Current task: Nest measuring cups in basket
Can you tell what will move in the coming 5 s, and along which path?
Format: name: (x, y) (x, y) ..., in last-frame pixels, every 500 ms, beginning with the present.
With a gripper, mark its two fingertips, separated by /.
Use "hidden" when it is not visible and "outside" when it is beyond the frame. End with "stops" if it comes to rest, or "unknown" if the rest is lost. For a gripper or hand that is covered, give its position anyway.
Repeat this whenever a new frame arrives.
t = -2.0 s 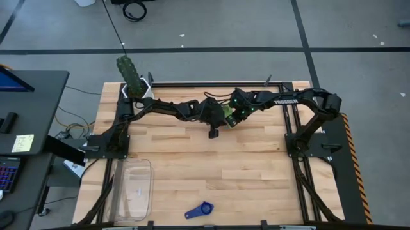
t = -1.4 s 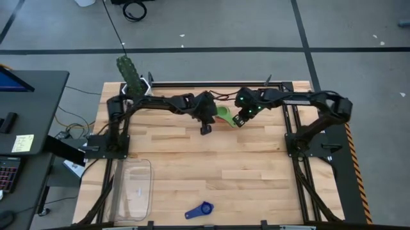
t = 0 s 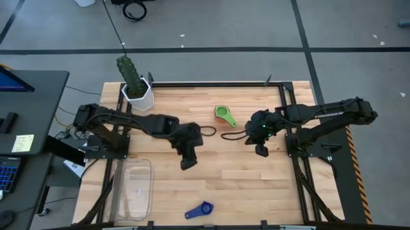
blue measuring cup: (201, 210) (201, 210) (201, 210) (201, 210) (201, 210) (200, 209) (199, 208) (201, 202) (210, 182) (219, 137) (220, 116)
robot's left gripper: (196, 159)/(197, 164) (195, 179)/(197, 184) (200, 199)/(203, 204) (200, 203)/(202, 208) (201, 200)/(203, 205) (204, 202)/(206, 207) (205, 202)/(205, 203) (205, 197)/(206, 197) (213, 176)/(214, 177) (221, 130)/(221, 130) (218, 105)/(218, 105)
robot's right gripper: (246, 145)/(246, 145) (249, 138)/(249, 138) (254, 132)/(254, 131) (255, 130)/(255, 130) (255, 130)/(255, 130) (256, 130)/(256, 130) (256, 129)/(256, 129) (255, 128)/(255, 128) (255, 123)/(255, 123) (256, 110)/(256, 110) (255, 106)/(255, 106)

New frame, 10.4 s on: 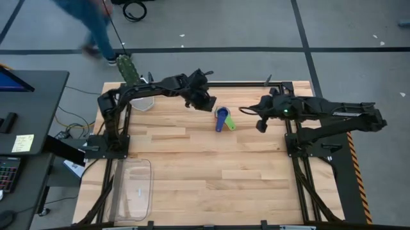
robot's left gripper: (212, 112)/(212, 112) (205, 117)/(205, 117) (208, 119)/(208, 119) (216, 125)/(216, 125) (219, 125)/(219, 125) (219, 125)/(219, 125) (215, 118)/(215, 118) (213, 117)/(213, 117) (213, 119)/(213, 119) stops
robot's right gripper: (250, 108)/(250, 108) (238, 109)/(238, 109) (237, 116)/(237, 116) (233, 120)/(233, 120) (230, 122)/(230, 122) (231, 121)/(231, 121) (250, 109)/(250, 109) (261, 116)/(261, 116) (260, 115)/(261, 114) (260, 115)/(261, 114) (261, 123)/(261, 122)

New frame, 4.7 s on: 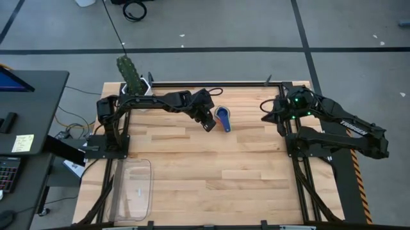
robot's left gripper: (212, 122)/(212, 122) (212, 121)/(212, 121) (218, 121)/(219, 121) (220, 126)/(220, 126) (221, 124)/(222, 124) (221, 125)/(222, 124) (223, 121)/(223, 121) (218, 122)/(219, 122) (216, 121)/(221, 118) (216, 122)/(224, 116) (217, 123)/(225, 116)

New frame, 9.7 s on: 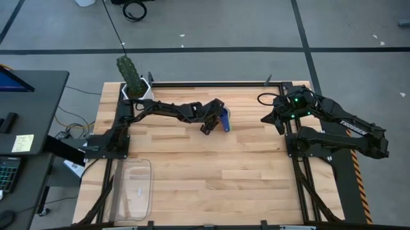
blue measuring cup: (224, 119) (225, 118) (226, 118) (227, 118) (227, 118) (227, 118) (227, 118) (225, 119) (223, 121) (215, 123) (212, 125)
green measuring cup: (224, 118) (225, 117) (226, 116) (227, 116) (227, 116) (227, 116) (227, 116) (225, 118) (223, 120) (216, 121) (214, 124)
orange-red measuring cup: (223, 118) (224, 118) (226, 117) (226, 117) (226, 117) (226, 117) (226, 117) (225, 118) (223, 120) (216, 121) (214, 124)
robot's left gripper: (219, 121)/(223, 112) (220, 122)/(225, 113) (222, 121)/(225, 114) (223, 119)/(225, 115) (223, 119)/(225, 115) (223, 118)/(225, 115) (223, 118)/(225, 114) (223, 119)/(225, 115) (220, 121)/(223, 117) (210, 121)/(214, 119) (208, 122)/(212, 121)

